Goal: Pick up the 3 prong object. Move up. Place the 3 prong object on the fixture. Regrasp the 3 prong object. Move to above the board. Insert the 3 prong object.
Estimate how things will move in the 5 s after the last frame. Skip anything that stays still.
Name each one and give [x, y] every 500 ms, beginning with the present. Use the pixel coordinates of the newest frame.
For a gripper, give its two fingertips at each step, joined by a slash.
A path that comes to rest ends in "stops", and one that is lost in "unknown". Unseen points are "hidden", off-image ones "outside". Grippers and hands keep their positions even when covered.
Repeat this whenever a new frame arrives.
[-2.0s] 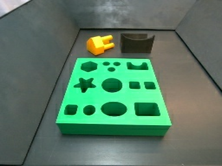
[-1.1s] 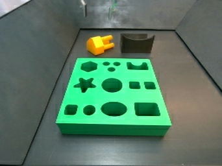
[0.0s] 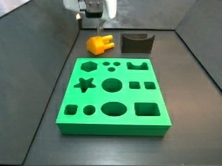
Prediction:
orange three-prong object: [100, 45] [100, 45] [100, 45] [100, 45] [100, 45] [100, 46] [100, 44] [100, 35] [100, 25] [101, 14] [104, 7]
gripper: [99, 36]/[82, 30] [103, 41]/[87, 34] [108, 47]/[93, 40] [107, 51]/[94, 43] [103, 50]/[97, 46] [103, 50]/[97, 47] [102, 49]/[96, 46] [102, 39]/[96, 36] [102, 28]/[96, 25] [102, 10]/[94, 7] [110, 10]/[101, 9]

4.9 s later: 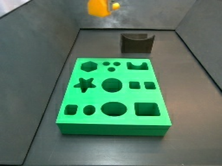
orange three-prong object: [102, 6] [113, 9] [123, 7] [134, 4] [142, 2] [141, 3] [140, 11] [138, 28] [138, 32] [138, 33] [138, 34]
gripper: [107, 10]/[98, 8] [120, 13]/[110, 12] [132, 14]/[121, 14] [143, 6]/[132, 7] [147, 4]/[136, 6] [147, 4]/[136, 5] [145, 15]/[135, 15] [143, 34]/[134, 34] [144, 36]/[134, 35] [150, 33]/[129, 33] [155, 17]/[132, 16]

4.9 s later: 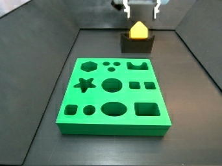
gripper: [154, 20]/[131, 20] [157, 6]/[133, 6] [160, 1]/outside [159, 2]/outside [158, 1]/outside outside outside outside [150, 13]/[127, 12] [147, 28]/[126, 28] [146, 37]/[127, 37]

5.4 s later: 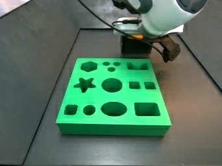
orange three-prong object: [138, 34] [141, 20] [148, 4] hidden hidden hidden hidden [108, 1] [107, 8] [109, 20] [110, 31]
gripper: [146, 37]/[127, 37] [146, 27]/[137, 27] [154, 8]/[145, 6] outside outside outside outside outside outside [117, 25]/[103, 21] [116, 36]/[106, 30]

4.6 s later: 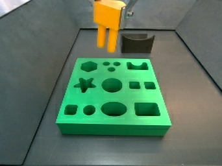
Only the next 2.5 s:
orange three-prong object: [109, 23] [111, 33] [111, 42] [110, 47] [112, 47] [113, 49]
gripper: [118, 26]/[104, 21] [115, 40]/[106, 33] [116, 44]/[109, 38] [115, 49]/[107, 43] [114, 50]/[108, 43] [117, 56]/[111, 50]

